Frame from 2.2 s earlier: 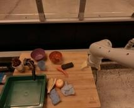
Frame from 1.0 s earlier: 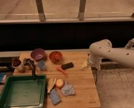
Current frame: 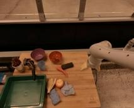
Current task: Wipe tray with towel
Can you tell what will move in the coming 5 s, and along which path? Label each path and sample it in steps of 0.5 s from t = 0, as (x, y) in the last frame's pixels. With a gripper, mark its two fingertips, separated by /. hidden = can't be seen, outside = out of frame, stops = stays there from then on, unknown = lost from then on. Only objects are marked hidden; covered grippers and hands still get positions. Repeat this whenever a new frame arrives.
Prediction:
light blue towel: (68, 90) (68, 90) (68, 90) (68, 90) (68, 90) (69, 89) (70, 89) (70, 89) (74, 83) (76, 77) (66, 73)
robot's right gripper: (82, 70)/(96, 69) (76, 80)/(90, 77) (68, 86)/(81, 81) (67, 86)/(80, 81) (63, 90)/(76, 84) (63, 92)/(75, 85) (66, 91)/(72, 88) (69, 90)/(69, 89) (75, 85)/(76, 85) (78, 80)/(79, 79) (65, 75)/(66, 74)

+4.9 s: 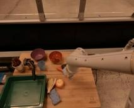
light blue towel: (67, 73) (61, 72) (57, 73) (52, 73) (47, 75) (38, 78) (28, 80) (26, 81) (25, 83) (25, 86) (24, 89)
robot's right gripper: (69, 76)/(70, 75) (61, 74)/(62, 73) (61, 74)/(62, 73) (59, 74)/(60, 74) (49, 77)/(49, 76) (42, 80)/(42, 79) (30, 83)/(30, 82) (29, 83)/(29, 82) (28, 85)/(29, 84) (27, 87)/(28, 86) (26, 91)/(26, 90)

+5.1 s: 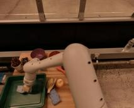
light blue towel: (24, 90) (26, 90) (28, 91) (28, 89) (23, 86) (21, 91) (27, 91) (27, 88) (20, 89) (12, 91) (22, 93)
dark metal faucet: (29, 65) (30, 65) (30, 65) (31, 65) (31, 65) (31, 65) (31, 65) (31, 65) (30, 64) (30, 63) (31, 61)
robot's right gripper: (26, 91)/(27, 90) (26, 91)/(27, 90) (30, 93)/(30, 93) (32, 91)/(33, 90) (25, 87)/(26, 86) (20, 92)/(20, 92) (31, 93)/(31, 93) (31, 90)/(31, 89) (20, 87)/(20, 87) (13, 92)/(14, 91) (24, 95)/(25, 95)

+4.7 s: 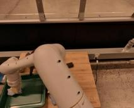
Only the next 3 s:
light blue towel: (14, 92) (27, 94) (34, 87) (28, 84) (24, 92) (24, 94) (33, 88)
robot's right gripper: (16, 93)/(17, 92) (29, 96)/(29, 95) (36, 89)/(36, 88) (31, 85)/(31, 84) (22, 93)/(23, 92) (26, 98)/(26, 97) (35, 90)/(35, 89)

